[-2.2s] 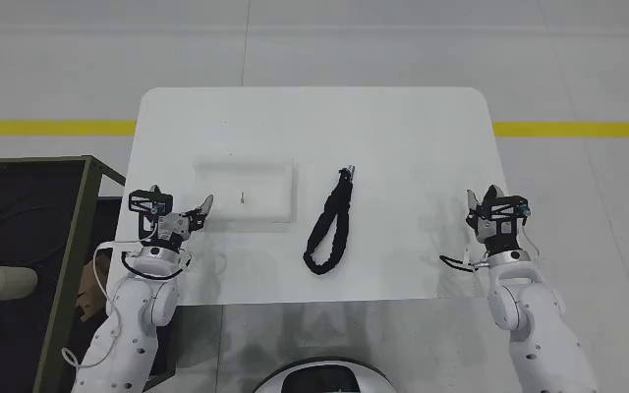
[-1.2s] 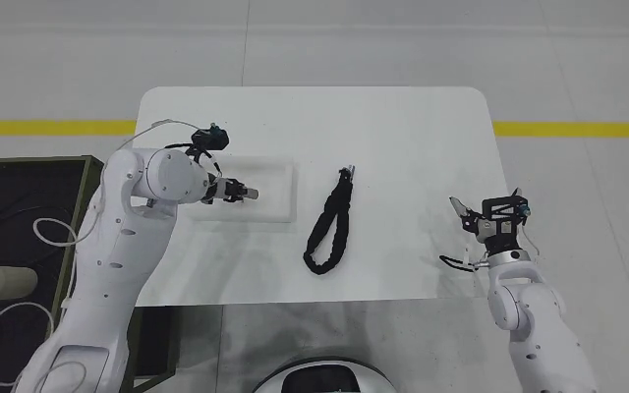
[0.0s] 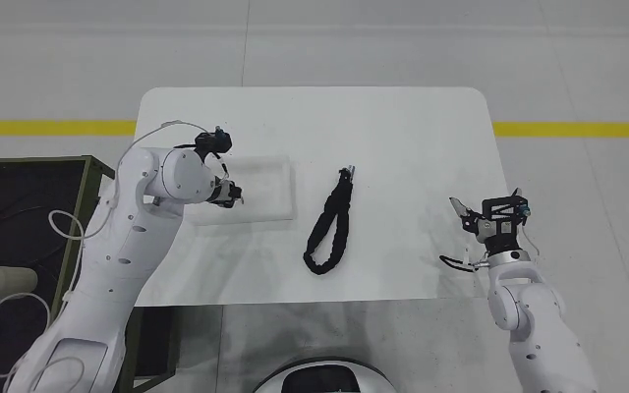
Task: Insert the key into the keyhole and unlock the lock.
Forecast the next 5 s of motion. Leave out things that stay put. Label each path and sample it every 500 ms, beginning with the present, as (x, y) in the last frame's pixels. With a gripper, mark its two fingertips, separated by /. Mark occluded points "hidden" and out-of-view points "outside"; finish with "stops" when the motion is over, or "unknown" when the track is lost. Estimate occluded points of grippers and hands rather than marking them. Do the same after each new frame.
small silver key: (241, 196) (240, 195) (240, 195) (238, 194) (227, 183) (239, 162) (246, 157) stops
robot's left gripper: (235, 196)/(236, 196) (229, 184)/(230, 184) (226, 188)/(244, 188) (236, 189)/(239, 189) (227, 176)/(227, 176) (229, 148)/(229, 148) (240, 152)/(240, 152) stops
robot's right gripper: (449, 200)/(515, 191) (449, 200)/(515, 191) (449, 200)/(515, 191) (449, 200)/(515, 191) (449, 200)/(515, 191) (449, 200)/(515, 191) (449, 200)/(515, 191) (408, 190)/(466, 176) (318, 213)/(372, 190) (312, 200)/(354, 186) (351, 190)/(352, 190)

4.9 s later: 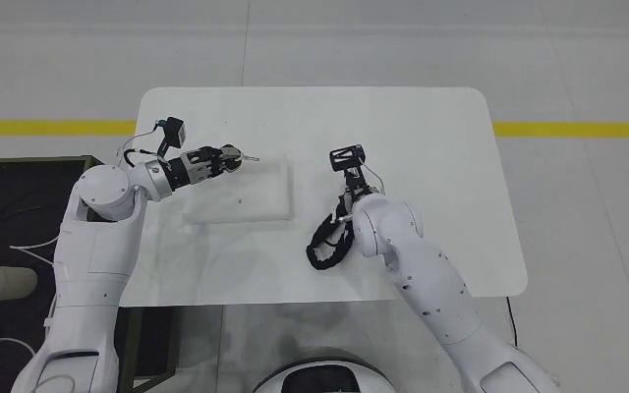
small silver key: (247, 157) (247, 157) (247, 157) (247, 157) (247, 157) (247, 157) (247, 157) (247, 157) (247, 157) (245, 143) (243, 122)
black fabric-covered chain lock: (335, 222) (333, 228) (338, 224) (357, 213) (345, 226) (333, 239) (330, 242) (332, 241) (338, 232) (337, 217) (330, 201)
robot's left gripper: (240, 152)/(240, 152) (240, 152)/(240, 152) (240, 152)/(240, 152) (240, 152)/(240, 152) (240, 152)/(240, 152) (240, 152)/(240, 152) (240, 152)/(240, 152) (240, 152)/(240, 152) (240, 152)/(240, 152) (234, 134)/(233, 133) (235, 120)/(235, 119)
robot's right gripper: (350, 189)/(351, 189) (347, 198)/(347, 198) (354, 188)/(355, 188) (368, 194)/(369, 194) (327, 204)/(363, 194) (333, 216)/(381, 198) (342, 210)/(363, 202) (348, 207)/(349, 206) (357, 188)/(358, 188) (356, 186)/(356, 186) (347, 181)/(347, 182)

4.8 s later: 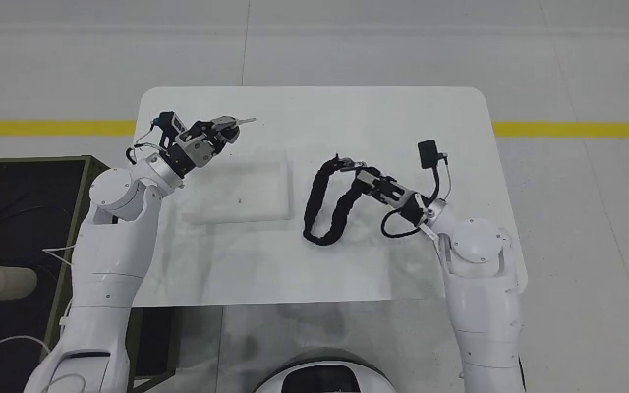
small silver key: (243, 122) (244, 123) (254, 133) (277, 160) (277, 160) (277, 161) (285, 160) (294, 158) (302, 159) (311, 169) (311, 166)
black fabric-covered chain lock: (333, 199) (331, 199) (351, 181) (362, 179) (366, 173) (364, 172) (357, 179) (349, 185) (342, 191) (339, 195) (338, 197)
robot's left gripper: (235, 120)/(235, 119) (235, 120)/(235, 120) (240, 126)/(240, 125) (269, 155)/(269, 155) (269, 155)/(269, 155) (267, 157)/(267, 156) (268, 152)/(268, 152) (284, 152)/(284, 151) (293, 154)/(292, 153) (300, 163)/(300, 163) (300, 161)/(300, 161)
robot's right gripper: (357, 175)/(357, 176) (347, 187)/(347, 188) (356, 170)/(356, 171) (363, 175)/(363, 175) (386, 153)/(386, 153) (376, 162)/(376, 162) (382, 155)/(382, 155) (369, 163)/(368, 163) (358, 172)/(358, 172) (352, 173)/(352, 173) (351, 176)/(351, 176)

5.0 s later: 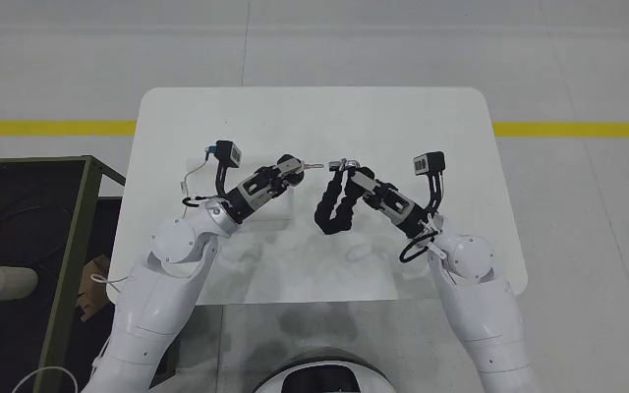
small silver key: (311, 166) (314, 169) (317, 171) (316, 170) (316, 170) (317, 173) (318, 175) (318, 175) (317, 175) (316, 181) (316, 182)
robot's left gripper: (300, 161)/(300, 161) (305, 163)/(305, 163) (306, 167)/(306, 167) (305, 166)/(305, 166) (306, 166)/(306, 166) (306, 169)/(306, 169) (310, 172)/(310, 172) (312, 174)/(312, 173) (301, 181)/(289, 163) (300, 185)/(293, 173) (308, 184)/(308, 184)

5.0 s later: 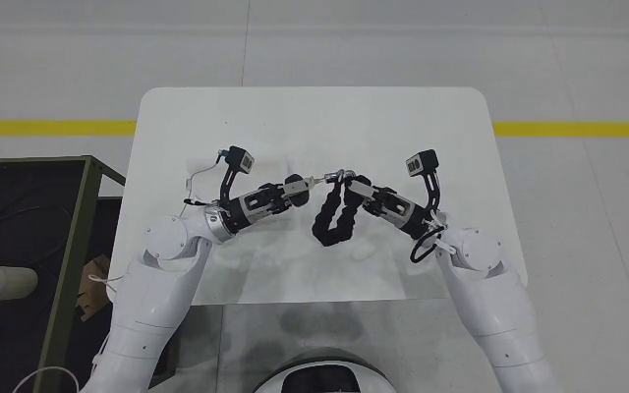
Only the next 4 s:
small silver key: (316, 182) (316, 184) (318, 188) (318, 189) (317, 192) (329, 183) (349, 169) (348, 178) (347, 186)
black fabric-covered chain lock: (337, 208) (337, 211) (343, 211) (343, 211) (341, 213) (352, 204) (367, 191) (361, 198) (354, 205)
robot's left gripper: (308, 184)/(308, 184) (311, 188)/(311, 187) (319, 193)/(319, 193) (317, 189)/(318, 190) (316, 191)/(317, 192) (311, 188)/(318, 201) (290, 168)/(323, 227) stops
robot's right gripper: (348, 185)/(347, 186) (347, 189)/(347, 189) (350, 188)/(350, 188) (351, 188)/(351, 188) (351, 187)/(350, 188) (353, 186)/(352, 186) (396, 158)/(397, 158) (362, 192)/(362, 191) (375, 173)/(375, 172)

